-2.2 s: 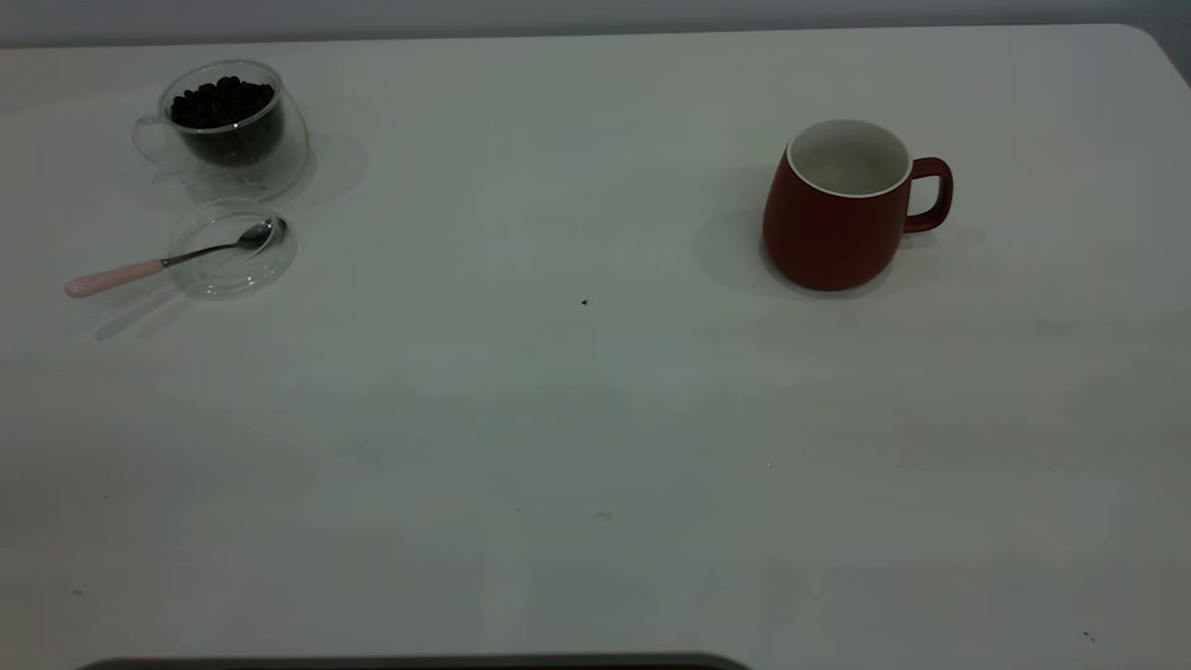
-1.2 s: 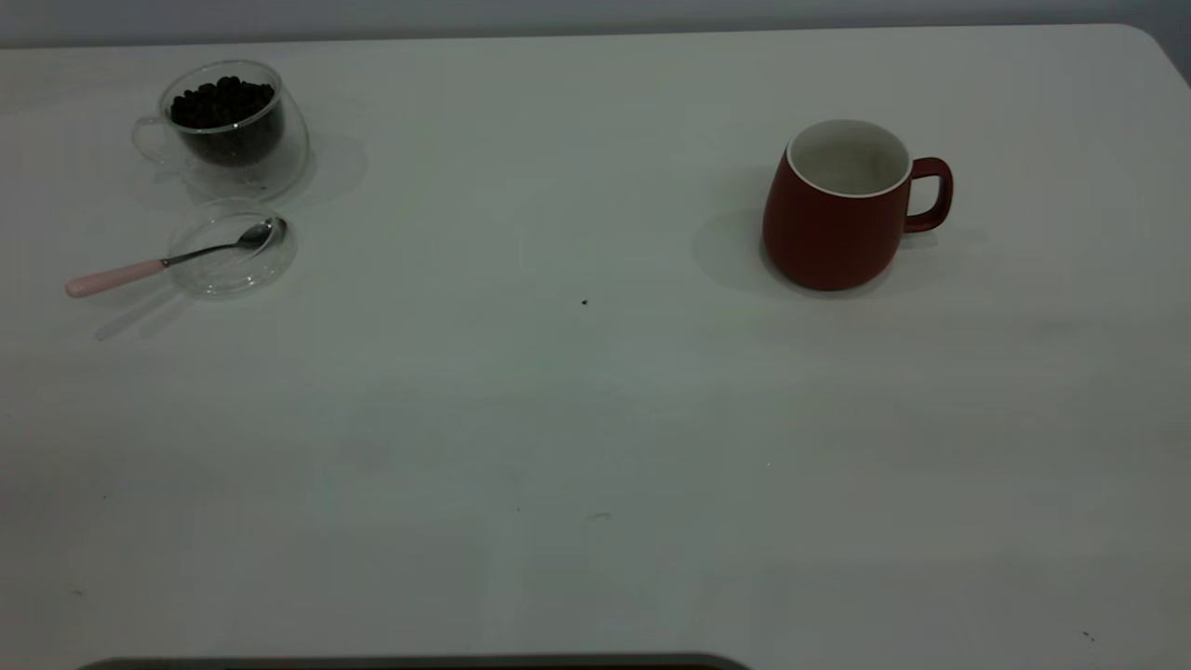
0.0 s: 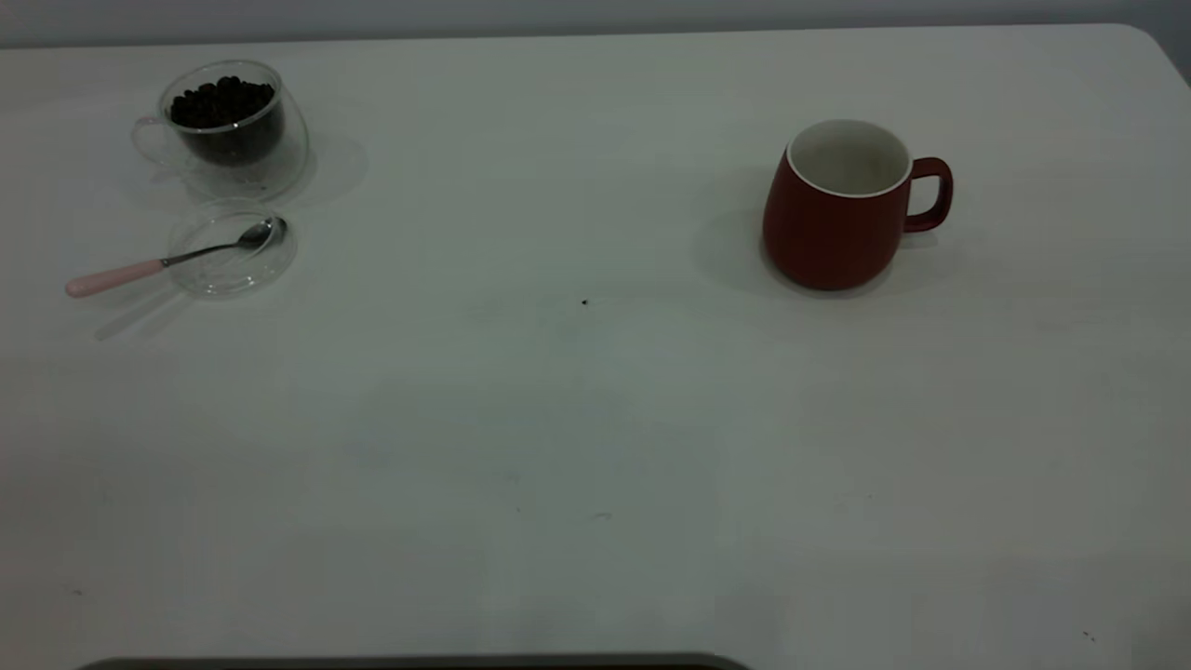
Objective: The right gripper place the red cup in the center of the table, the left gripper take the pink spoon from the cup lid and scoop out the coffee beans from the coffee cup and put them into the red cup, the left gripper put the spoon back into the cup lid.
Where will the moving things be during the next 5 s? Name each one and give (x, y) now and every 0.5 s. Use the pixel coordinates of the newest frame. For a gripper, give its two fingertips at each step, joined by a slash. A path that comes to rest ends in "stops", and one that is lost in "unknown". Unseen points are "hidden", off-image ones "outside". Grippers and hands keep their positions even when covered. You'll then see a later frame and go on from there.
red cup: (849, 205) (849, 205) (849, 205) (839, 203) (817, 198) (709, 205) (586, 214) (551, 216) (538, 216) stops
robot's right gripper: outside outside (1103, 189)/(1127, 121) (953, 259)/(968, 201) (891, 252)/(903, 192) (738, 248)/(756, 182) (620, 260)/(651, 194) (577, 236)/(620, 181) (855, 130)/(921, 89) (1120, 65)/outside outside

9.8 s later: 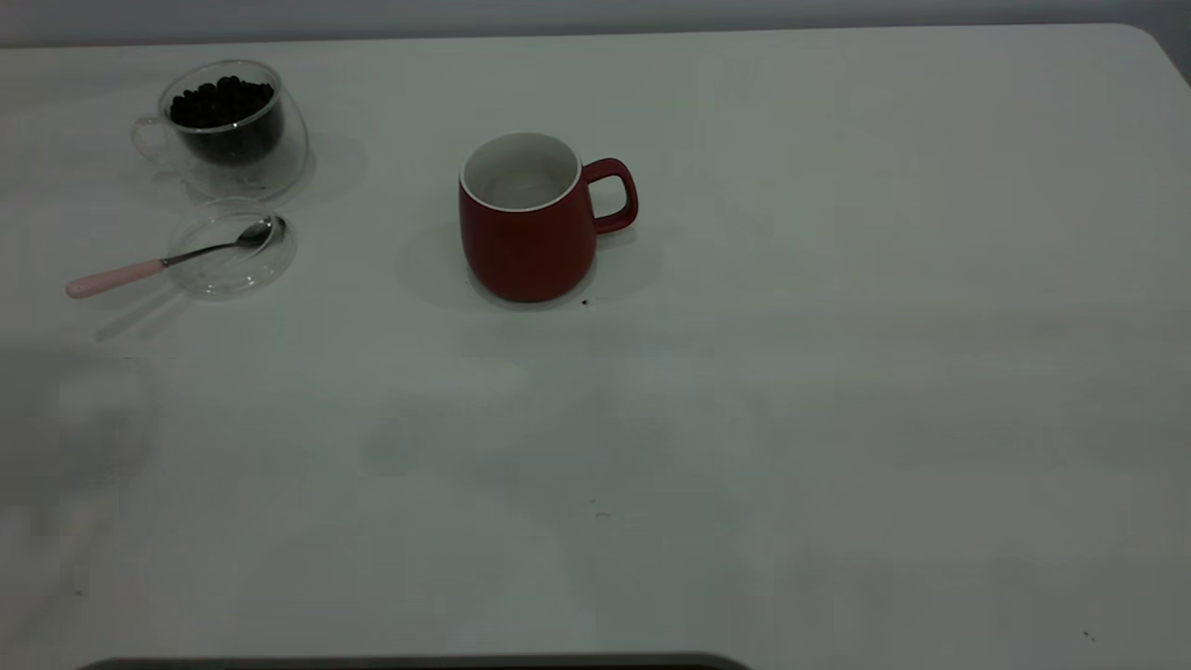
robot's left gripper: outside outside outside (11, 279)/(55, 196) (133, 319)/(203, 259) (151, 338)/(220, 295) (144, 263)/(212, 230) (195, 261)/(252, 219) (130, 311)/(203, 287) (142, 300)/(210, 284) (42, 249)/(92, 195)

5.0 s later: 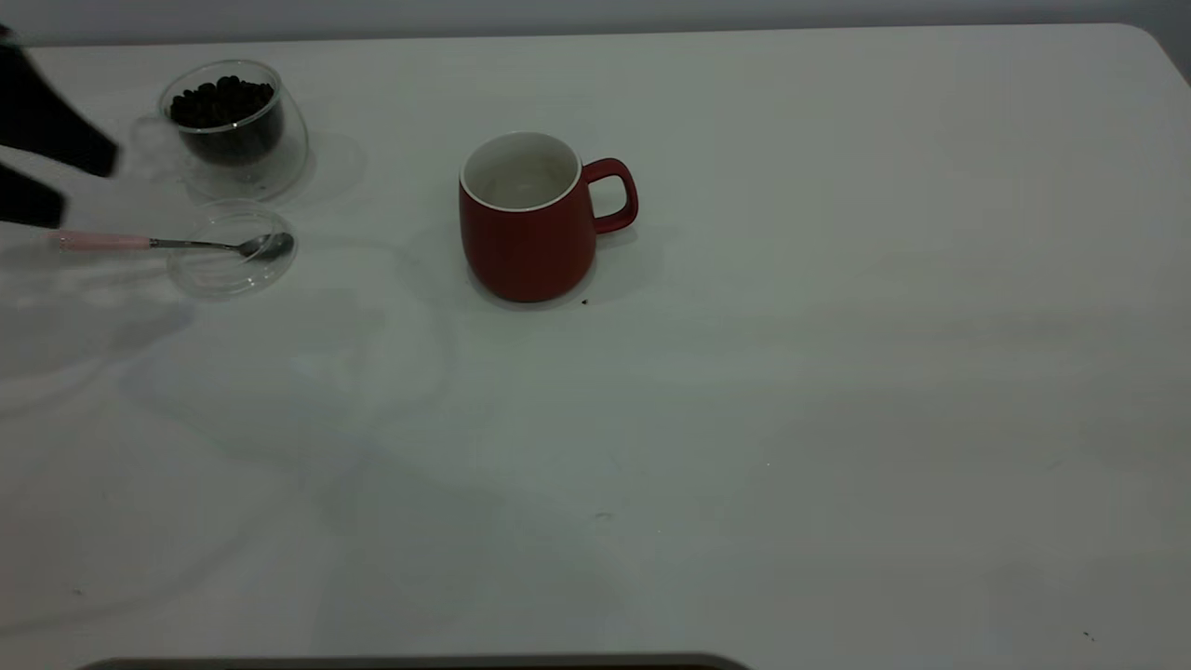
pink-handled spoon: (171, 244) (171, 244) (171, 244) (171, 244) (173, 242) (179, 237) (185, 231) (180, 213) (128, 143) (102, 76) (73, 46)
clear glass lid: (231, 251) (231, 251) (231, 251) (231, 251) (233, 251) (241, 250) (249, 250) stops
robot's left gripper: (60, 245)/(110, 192) outside/(12, 228) (13, 303)/(48, 254) (72, 305)/(98, 257) (119, 278)/(142, 230) (123, 273)/(141, 234) (132, 251)/(138, 236) (115, 243)/(120, 233) (37, 155)/(42, 145) (5, 27)/(13, 17) outside

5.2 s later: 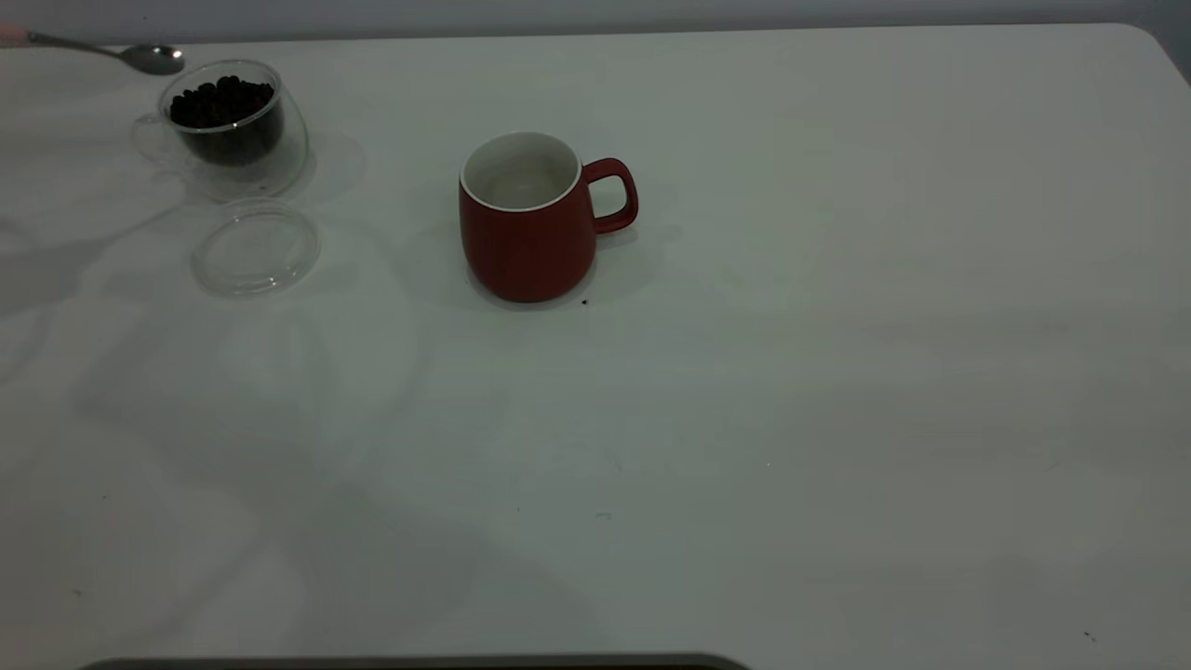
pink-handled spoon: (61, 43) (81, 95) (120, 108) (128, 110) (131, 95) (134, 80) (148, 67) (222, 68) (312, 79) (350, 94) (388, 109)
robot's left gripper: outside (14, 117)/(21, 107) (70, 130)/(76, 119) (76, 132)/(81, 119) (100, 130)/(102, 116) (68, 127)/(68, 111) (71, 108)/(70, 91) (124, 107)/(122, 90) (264, 114)/(265, 98) (328, 121)/(329, 106) (332, 131)/(334, 119)

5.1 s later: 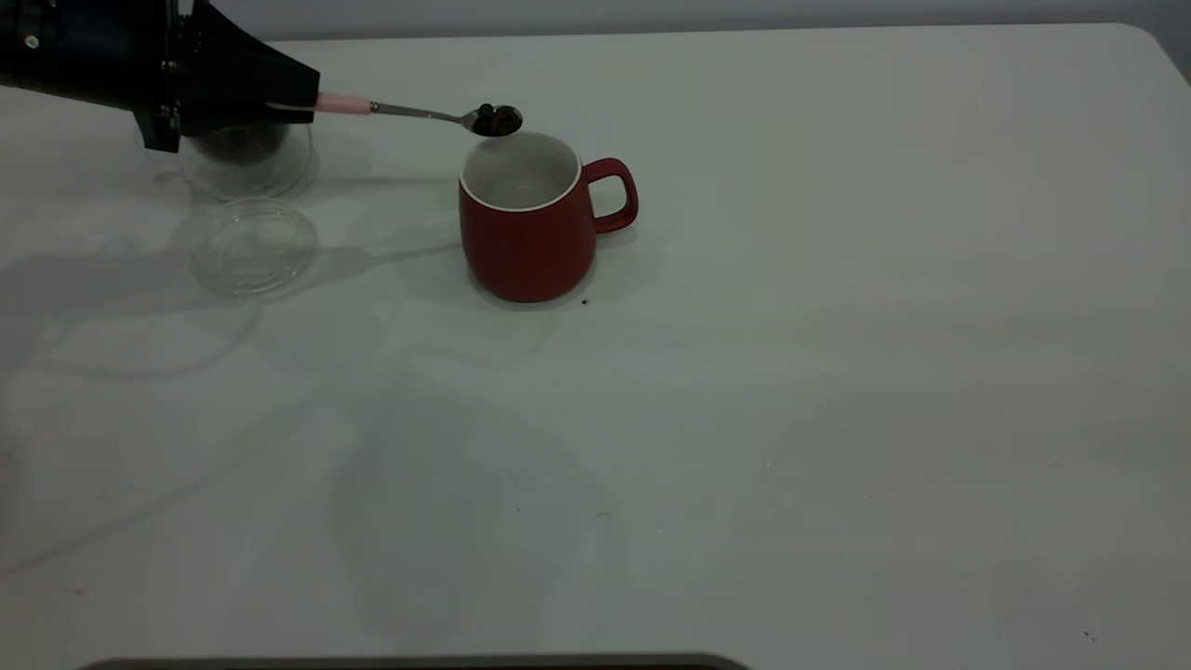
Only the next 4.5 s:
pink-handled spoon: (394, 112) (412, 123) (419, 125) (414, 124) (329, 104) (231, 127) (164, 188) (125, 239) (171, 248) (186, 251)
robot's left gripper: (331, 133)/(333, 122) (356, 141)/(359, 134) (358, 140)/(360, 136) (358, 145)/(360, 141) (265, 83)/(267, 75) (44, 184)/(46, 173) outside (67, 281)/(70, 271) (116, 282)/(120, 272) (129, 293)/(133, 283)

